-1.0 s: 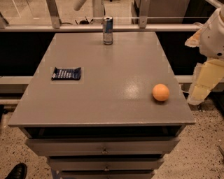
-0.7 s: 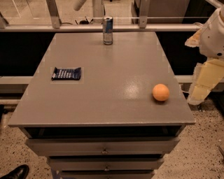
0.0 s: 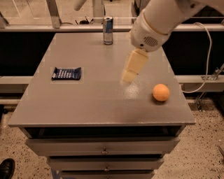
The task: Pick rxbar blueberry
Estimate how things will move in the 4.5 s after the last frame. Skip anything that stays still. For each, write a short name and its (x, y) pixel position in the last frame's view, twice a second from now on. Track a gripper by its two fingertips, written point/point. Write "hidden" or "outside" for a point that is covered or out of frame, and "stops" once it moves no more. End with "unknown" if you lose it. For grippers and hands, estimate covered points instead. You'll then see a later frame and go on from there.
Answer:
robot gripper: (124, 84)/(128, 36) (89, 83)/(96, 40) (66, 85)/(75, 46) (52, 87)/(62, 51) (51, 87)/(61, 55) (55, 87)/(64, 59) (58, 85)/(65, 62) (59, 84)/(64, 65) (60, 83)/(64, 66) (60, 82)/(64, 70)

